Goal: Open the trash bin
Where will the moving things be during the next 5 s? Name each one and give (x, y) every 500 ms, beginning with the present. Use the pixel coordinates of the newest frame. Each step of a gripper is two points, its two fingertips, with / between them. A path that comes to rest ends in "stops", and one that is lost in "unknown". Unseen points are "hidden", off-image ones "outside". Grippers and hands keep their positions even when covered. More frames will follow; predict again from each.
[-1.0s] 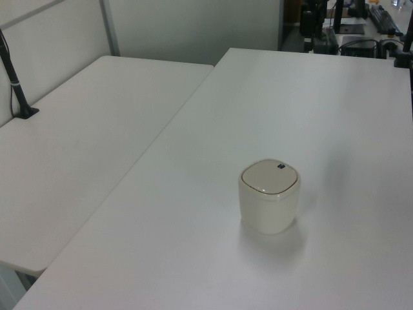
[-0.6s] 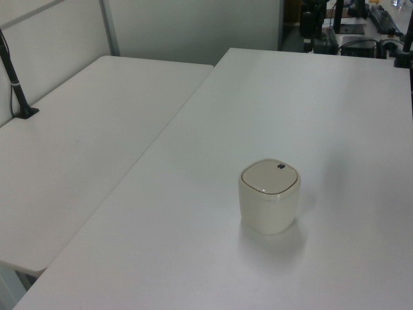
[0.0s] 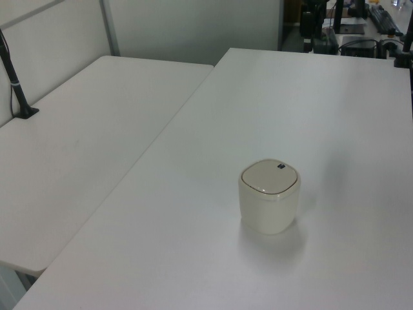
cream trash bin lid: (270, 177) (270, 177) (270, 177) (270, 177) (270, 177) (270, 177) (270, 177) (270, 177) (269, 177) (268, 174) (263, 168)
gripper: (317, 40)/(308, 52) (315, 44)/(309, 53) (312, 51)/(311, 53) (312, 52)/(311, 54) (304, 67)/(304, 70) (298, 102)/(299, 103) (289, 129)/(289, 129) (287, 151)/(287, 151) (277, 169)/(278, 169) (275, 168)/(275, 168) (280, 126)/(280, 127)

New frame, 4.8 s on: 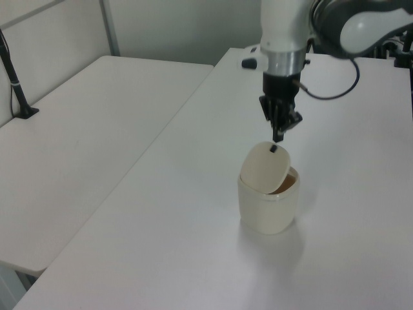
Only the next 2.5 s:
gripper: (277, 143)/(277, 144) (279, 97)/(279, 97) (298, 58)/(298, 58) (309, 49)/(308, 50) (312, 43)/(305, 52) (315, 35)/(306, 48)

